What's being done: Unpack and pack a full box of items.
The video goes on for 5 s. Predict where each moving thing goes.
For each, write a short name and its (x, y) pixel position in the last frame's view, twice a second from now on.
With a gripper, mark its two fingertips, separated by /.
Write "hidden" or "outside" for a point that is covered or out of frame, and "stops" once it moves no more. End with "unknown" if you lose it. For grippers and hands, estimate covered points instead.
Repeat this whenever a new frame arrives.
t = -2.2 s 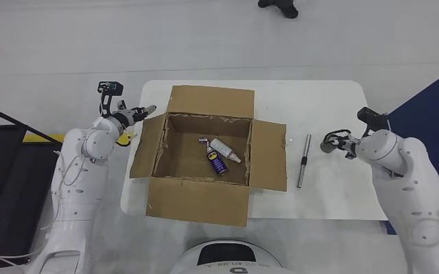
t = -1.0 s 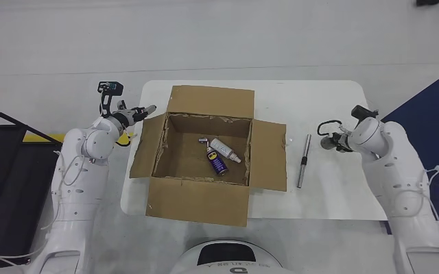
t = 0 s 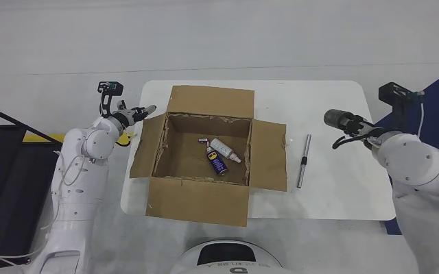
dark metal cylinder: (338, 119) (289, 106) (244, 119) (229, 132) (234, 137) (238, 139) stops
blue spray can: (217, 161) (217, 161) (217, 161) (217, 161) (211, 164) (209, 165) (209, 166) (208, 166) stops
white bottle: (225, 150) (225, 150) (225, 150) (225, 150) (220, 155) (217, 157) stops
robot's right gripper: (347, 120)/(347, 120) (310, 104)/(310, 104) (225, 114)/(226, 114) (229, 128)/(230, 128) (227, 132)/(235, 123) (242, 122)/(256, 113) (257, 134)/(290, 117) (274, 149)/(310, 137) (292, 162)/(331, 160) (294, 162)/(310, 161) (308, 163)/(308, 163)

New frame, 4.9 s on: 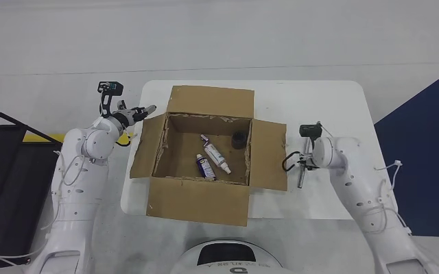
silver metal rod: (305, 161) (309, 160) (306, 161) (306, 161) (307, 161) (308, 160) (316, 160) stops
robot's right gripper: (306, 163)/(307, 163) (311, 160)/(312, 160) (310, 158)/(310, 158) (296, 165)/(314, 163) (298, 165)/(314, 163) (306, 162)/(313, 161) (322, 159)/(322, 159) (315, 161)/(330, 162) (305, 157)/(318, 158) (309, 159)/(322, 159) (316, 157)/(316, 157)

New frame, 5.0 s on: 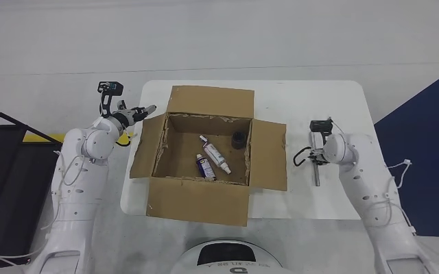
silver metal rod: (316, 159) (318, 157) (313, 155) (317, 151) (326, 140) (294, 123) (241, 131) (223, 143) (226, 153) (226, 159) (226, 159)
robot's left gripper: (123, 105)/(156, 107) (123, 105)/(156, 107) (123, 105)/(156, 107) (123, 105)/(156, 107) (123, 105)/(156, 107) (123, 105)/(156, 107) (123, 105)/(156, 107) (123, 105)/(156, 107) (123, 105)/(156, 107) (118, 106)/(152, 109) (112, 131)/(138, 139)
robot's right gripper: (316, 157)/(316, 157) (318, 156)/(319, 156) (312, 154)/(313, 154) (316, 149)/(316, 150) (323, 138)/(323, 139) (292, 121)/(292, 121) (241, 130)/(241, 130) (221, 141)/(221, 141) (213, 144)/(227, 135) (241, 123)/(264, 116) (269, 120)/(301, 117)

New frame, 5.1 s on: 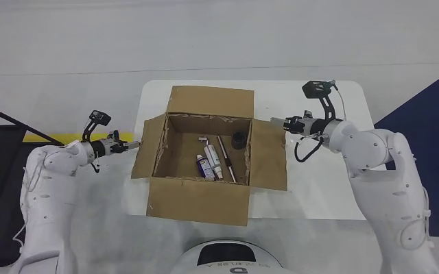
cardboard box: (208, 154) (208, 154) (204, 154) (206, 154) (208, 155) (209, 155) (209, 155) (205, 155) (194, 155) stops
silver metal rod: (226, 159) (226, 159) (226, 159) (226, 159) (226, 159) (226, 159) (226, 159) (224, 158) (217, 160) hidden hidden
robot's left gripper: (117, 135)/(140, 144) (125, 142)/(146, 153) (119, 117)/(131, 122) (142, 119)/(159, 133) (155, 120)/(173, 135) (153, 116)/(172, 129) stops
robot's right gripper: (269, 120)/(301, 117) (269, 120)/(301, 117) (269, 120)/(301, 117) (269, 120)/(301, 117) (269, 120)/(301, 117) (271, 137)/(292, 139) (275, 139)/(298, 143) (268, 120)/(274, 128) (238, 115)/(243, 121) (213, 118)/(233, 119) (241, 96)/(253, 105)

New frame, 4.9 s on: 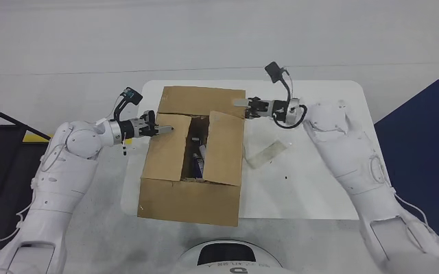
cardboard box: (193, 155) (193, 155) (190, 162) (188, 169) (187, 171) (180, 169) (179, 169) (179, 169) (179, 169) (179, 166) (193, 144)
blue spray can: (199, 167) (199, 167) (196, 168) (193, 169) (193, 169) (180, 166) (179, 167) (178, 167) (178, 167) (178, 166) (193, 145)
white bottle: (206, 160) (206, 160) (203, 162) (200, 163) (200, 163) (187, 161) (186, 161) (185, 162) (185, 162) (185, 160) (200, 140)
robot's left gripper: (153, 116)/(172, 129) (134, 118)/(155, 127) (137, 130)/(158, 138) (127, 115)/(143, 121) (126, 137)/(137, 151) (121, 156)/(131, 176) (126, 163)/(135, 190) (122, 177)/(132, 206) (119, 181)/(130, 211) (121, 163)/(133, 191) (131, 138)/(149, 158)
robot's right gripper: (230, 101)/(243, 108) (239, 97)/(249, 109) (255, 83)/(242, 99) (246, 99)/(234, 113) (230, 113)/(227, 122) (224, 111)/(224, 122) (223, 111)/(222, 121) (219, 111)/(220, 121) (232, 115)/(230, 121) stops

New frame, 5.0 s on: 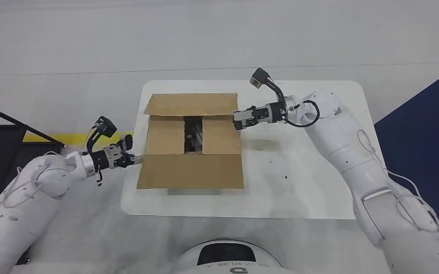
cardboard box: (193, 144) (200, 136) (204, 128) (205, 125) stops
blue spray can: (193, 145) (201, 138) hidden hidden hidden hidden hidden hidden hidden hidden hidden
white bottle: (200, 140) (208, 134) hidden hidden hidden hidden hidden hidden hidden hidden hidden
robot's left gripper: (131, 138)/(149, 158) (142, 127)/(160, 148) (153, 128)/(168, 152) (156, 118)/(176, 128) (153, 111)/(174, 117) (150, 98)/(173, 106) (156, 103)/(182, 115) stops
robot's right gripper: (233, 117)/(231, 121) (233, 117)/(231, 121) (279, 104)/(254, 92) (268, 118)/(251, 110) (247, 97)/(242, 106) (242, 92)/(242, 108) (244, 92)/(242, 105) (244, 92)/(242, 105) (274, 92)/(275, 92) (259, 120)/(284, 108) (244, 129)/(270, 111)

